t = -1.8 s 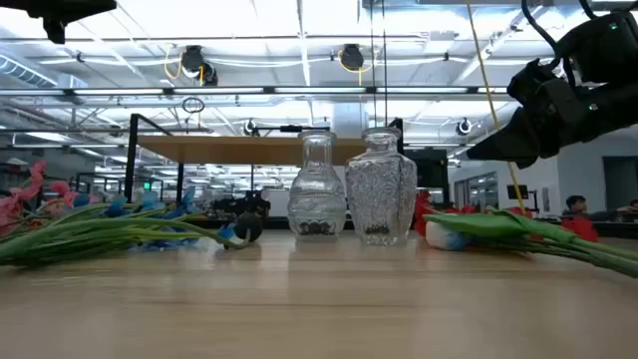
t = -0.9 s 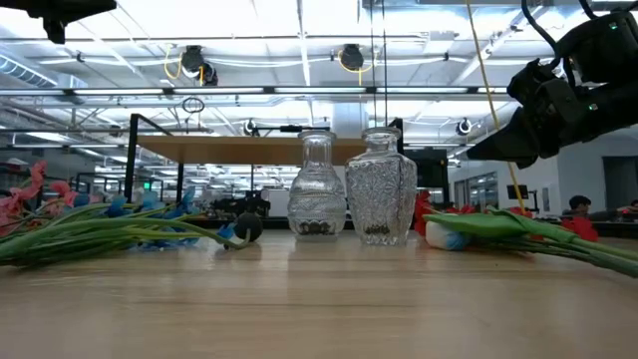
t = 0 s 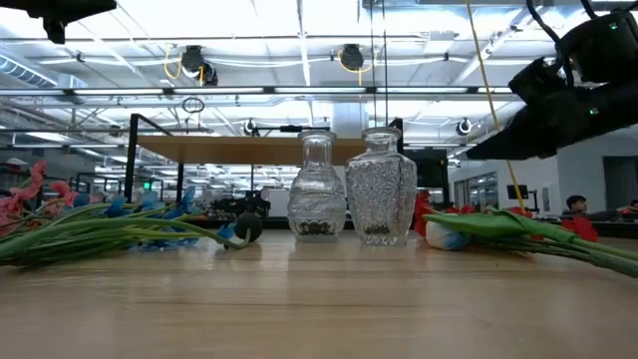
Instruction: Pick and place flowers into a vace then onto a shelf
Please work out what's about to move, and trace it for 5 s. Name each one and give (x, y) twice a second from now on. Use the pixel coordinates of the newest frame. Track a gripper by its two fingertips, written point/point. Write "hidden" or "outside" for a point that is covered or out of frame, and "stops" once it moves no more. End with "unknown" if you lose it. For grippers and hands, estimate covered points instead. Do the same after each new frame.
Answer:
robot's right gripper: (472, 159)/(471, 159) (458, 108)/(458, 109) (464, 81)/(464, 81) outside outside (407, 41)/(407, 41) (460, 76)/(460, 76) (542, 78)/(545, 80) (563, 112)/(587, 127) (578, 166)/(620, 189) (564, 188)/(601, 208)

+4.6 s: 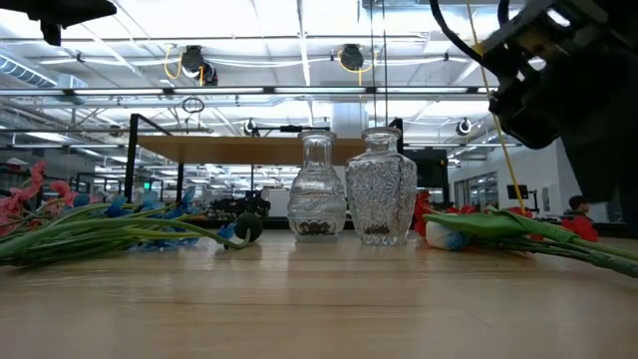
blue and white tulip: (520, 235) (520, 235) (520, 235) (521, 234) (522, 230) (518, 231) (498, 164) (459, 87) (421, 55) (384, 34) (373, 40)
bunch of red flowers: (508, 228) (508, 228) (508, 228) (510, 228) (516, 228) (521, 224) (515, 228) stops
robot's right gripper: (584, 178)/(625, 199) (559, 189)/(595, 208) (557, 200)/(594, 219) (589, 225)/(629, 244) (613, 239)/(628, 245) (620, 241)/(621, 241) (532, 154)/(532, 154) (462, 84)/(462, 84) (397, 59)/(397, 59) (381, 50)/(381, 50) (368, 62)/(368, 62)

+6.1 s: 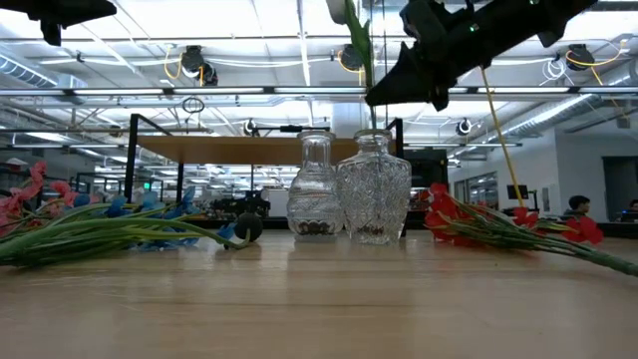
blue and white tulip: (363, 68) (364, 96) (365, 125) (374, 132) stops
bunch of red flowers: (513, 229) (513, 229) (513, 229) (513, 229) (513, 229) (513, 229) (512, 229) (509, 229) (498, 223) (479, 162) (429, 63)
robot's right gripper: (371, 99)/(372, 100) (376, 108)/(377, 110) (366, 87)/(371, 95) (391, 20)/(393, 37) (466, 65)/(478, 90) (523, 105)/(550, 130) (519, 174)/(549, 195) (526, 219)/(553, 235) (547, 230)/(547, 231) (480, 141)/(480, 141) (432, 65)/(432, 65)

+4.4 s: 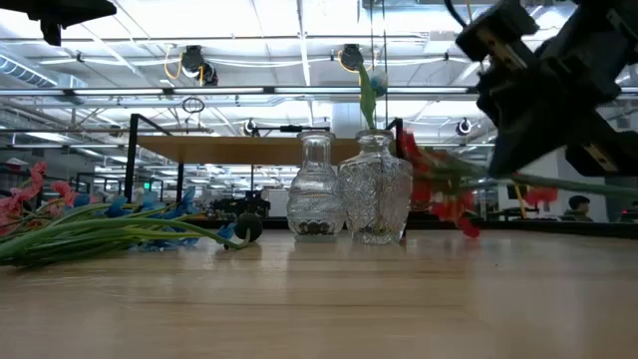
blue and white tulip: (374, 132) (371, 132) (361, 126) (361, 126) (363, 126) stops
bunch of red flowers: (490, 184) (434, 72) (411, 30) (389, 15) (386, 19) (382, 31) (375, 53) (368, 76) (365, 90) stops
robot's left gripper: (118, 9)/(118, 8) (118, 9)/(118, 8) (118, 9)/(118, 8) (118, 9)/(118, 8) (118, 9)/(118, 8) (118, 9)/(118, 8) (118, 9)/(118, 8) (118, 8)/(118, 8) (118, 8)/(118, 7) (118, 7)/(118, 7) outside
robot's right gripper: (489, 157)/(489, 157) (439, 72)/(439, 72) (414, 51)/(414, 51) (393, 39)/(393, 39) (388, 41)/(388, 41) (389, 49)/(389, 49) (377, 88)/(377, 88) (382, 128)/(384, 129) (373, 84)/(384, 93) (398, 22)/(410, 35) (407, 18)/(419, 31)

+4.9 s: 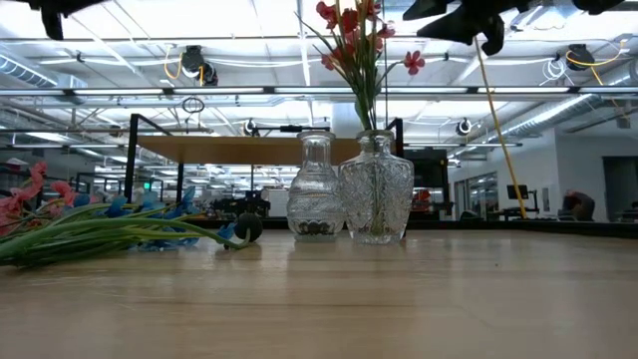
robot's left gripper: outside outside outside outside (215, 69)/(231, 27) (204, 145)/(234, 94) (172, 205)/(205, 173) (169, 239)/(202, 210) (206, 226)/(207, 225) (222, 209)/(229, 203) (200, 229)/(232, 202)
robot's right gripper: (407, 20)/(419, 33) (407, 18)/(419, 31) (415, 6)/(427, 16) outside/(435, 1) (439, 11)/(450, 14) (440, 17)/(451, 18) (440, 18)/(451, 19) (440, 20)/(451, 21) (440, 20)/(451, 21) (440, 20)/(451, 21) (441, 29)/(452, 31)

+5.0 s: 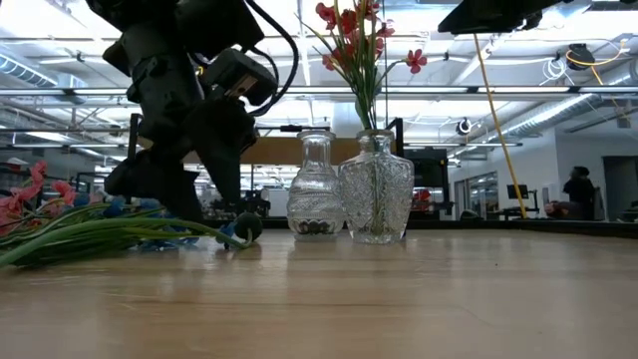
dark flower bud on a long stem: (142, 231) (140, 239) (138, 246) (244, 103) (261, 54) (285, 64) (296, 75) (302, 90) (311, 109) (310, 121) (295, 115)
robot's left gripper: (200, 229)/(232, 202) (202, 259)/(237, 228) (219, 245)/(221, 243) (267, 96)/(267, 95) (269, 41)/(270, 41) (288, 50)/(289, 49) (304, 62)/(304, 61) (312, 78)/(313, 75) (317, 97)/(321, 91) (313, 93)/(324, 74) (272, 88)/(282, 64)

